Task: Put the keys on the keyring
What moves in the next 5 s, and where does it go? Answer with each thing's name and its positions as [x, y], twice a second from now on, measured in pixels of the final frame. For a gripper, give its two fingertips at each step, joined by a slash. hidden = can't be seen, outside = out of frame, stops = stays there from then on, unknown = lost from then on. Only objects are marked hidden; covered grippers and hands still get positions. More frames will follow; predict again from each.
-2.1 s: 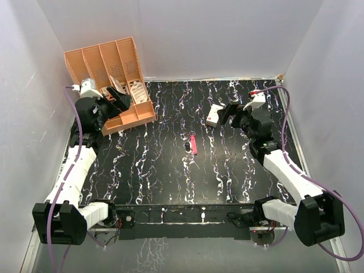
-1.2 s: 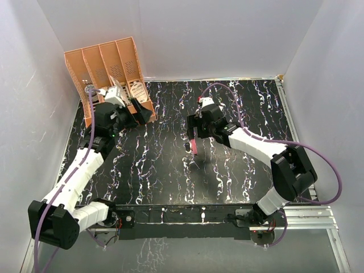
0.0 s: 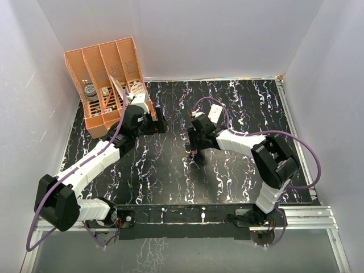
pink strap keyring: [193, 143] [193, 143] [193, 134] [193, 123] [193, 122] [192, 123] [191, 124] [190, 124] [190, 124] [190, 124] hidden
robot's left gripper: [148, 124]/[167, 122] [148, 124]/[167, 122] [154, 121]/[172, 121] [156, 121]/[173, 125] [163, 120]/[177, 129] [169, 124]/[180, 138] [175, 115]/[184, 128] [182, 118]/[188, 126] [187, 119]/[190, 125] [189, 123]/[190, 123] [188, 120]/[188, 121]
robot's right gripper: [191, 148]/[198, 147] [193, 149]/[196, 148] [195, 134]/[198, 133] [195, 128]/[198, 127] [196, 127]/[199, 126] [194, 123]/[197, 121] [193, 127]/[195, 126] [192, 129]/[194, 127] [191, 129]/[194, 128] [191, 129]/[194, 128] [189, 125]/[204, 119]

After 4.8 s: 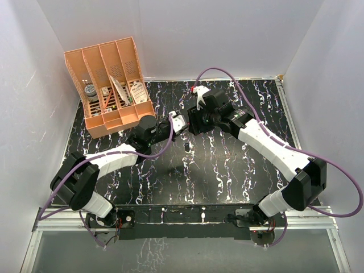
pink strap keyring: hidden [181, 106] [159, 93] [155, 94] [151, 96] [150, 100] [152, 103] stops
robot's left gripper: [190, 123]/[191, 124] [176, 107]/[177, 107] [167, 103]/[168, 103] [165, 101]/[166, 101] [159, 100]/[160, 100] [156, 104]/[157, 104] [157, 107]/[158, 106] stops
robot's right gripper: [189, 130]/[198, 126] [198, 106]/[215, 103] [192, 112]/[207, 109] [189, 114]/[203, 111] [190, 117]/[205, 115] [191, 123]/[206, 121] [191, 141]/[199, 140] [190, 149]/[196, 148] [188, 150]/[193, 150] stops

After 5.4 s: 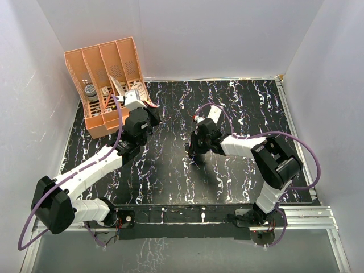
pink strap keyring: [151, 104] [151, 104] [155, 100] [161, 99] [165, 99] stops
black-headed key: [188, 148] [189, 149] [191, 146] [189, 141] [178, 134] [173, 124] stops
robot's left gripper: [156, 108]/[157, 107] [156, 108]/[157, 107] [161, 107]/[162, 107] [170, 105]/[171, 105] [173, 105]/[174, 105] [176, 107]/[176, 107] stops
robot's right gripper: [189, 152]/[191, 152] [190, 151]/[191, 151] [194, 140]/[195, 139] [191, 137]/[192, 136] [179, 128]/[180, 128] [174, 121]/[175, 120] stops

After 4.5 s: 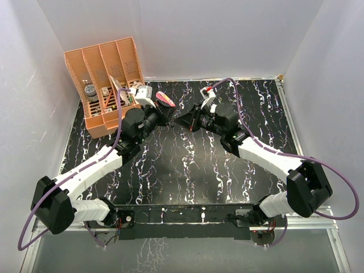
pink strap keyring: [166, 100] [166, 101] [167, 101] [167, 101] [168, 101] [168, 102] [168, 102] [167, 102] [166, 101] [167, 95] [177, 90]
black-headed key: [173, 125] [172, 125] [173, 125] [173, 125] [173, 125] [173, 125] [173, 125] [173, 124] [173, 124] [173, 119] [180, 114]
robot's left gripper: [175, 107]/[176, 107] [175, 107]/[176, 107] [176, 108]/[177, 108] [176, 108]/[177, 108] [176, 108]/[177, 108] [176, 109]/[177, 109] [176, 109]/[177, 109] [176, 109]/[176, 109] [175, 108]/[176, 108] [174, 104]/[175, 104] [186, 100]/[187, 100]
robot's right gripper: [174, 120]/[175, 119] [174, 119]/[175, 119] [175, 120]/[176, 120] [175, 119]/[176, 119] [176, 119]/[176, 119] [176, 119]/[176, 119] [176, 119]/[176, 119] [176, 120]/[176, 120] [175, 120]/[180, 120] [189, 112]/[199, 110] [194, 116]/[204, 111]

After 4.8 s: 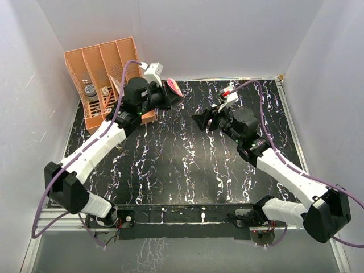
pink strap keyring: [175, 88] [182, 93] [187, 96] [189, 97] [190, 98] [191, 98] [191, 98] [191, 100] hidden [189, 105] [190, 113]
black-headed key: [178, 111] [185, 118] [189, 121] [190, 121] [191, 121] [191, 121] [192, 120] [192, 119] [192, 121] stops
robot's left gripper: [182, 98]/[183, 98] [190, 103]/[190, 103] [192, 105]/[193, 105] [194, 107]/[195, 107] [195, 107]/[196, 107] [195, 107]/[196, 107] [196, 107]/[196, 107] [194, 106]/[197, 106] [193, 106]/[197, 106] [190, 106]/[194, 106] [190, 109]/[193, 110]
robot's right gripper: [192, 115]/[203, 110] [197, 116]/[204, 112] [194, 115]/[201, 111] [193, 114]/[199, 110] stops

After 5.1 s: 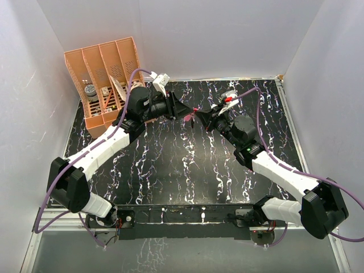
pink strap keyring: [190, 115] [190, 119] [191, 118] [191, 121] [191, 120] [191, 121] [190, 122] [191, 124] [194, 126] [193, 130] [190, 132]
black-headed key: [192, 123] [193, 123] [193, 122] [194, 123] [194, 122] [195, 124] [195, 125] [197, 125] [201, 122] [203, 121] [198, 126]
robot's left gripper: [190, 109]/[193, 110] [192, 109]/[194, 110] [192, 110]/[193, 110] [193, 110]/[193, 110] [193, 111]/[193, 111] [194, 109]/[195, 109] [194, 112]/[195, 112] [193, 115]/[193, 115] [195, 117]/[195, 117] [193, 122]/[193, 122] [191, 123]/[192, 123]
robot's right gripper: [196, 111]/[197, 110] [196, 111]/[197, 110] [196, 111]/[196, 111] [193, 113]/[199, 110] [196, 116]/[202, 112] [192, 123]/[198, 120] [193, 123]/[195, 122] [196, 122]/[197, 121] [200, 119]/[201, 119] [202, 118]/[208, 116] [197, 121]/[207, 116]

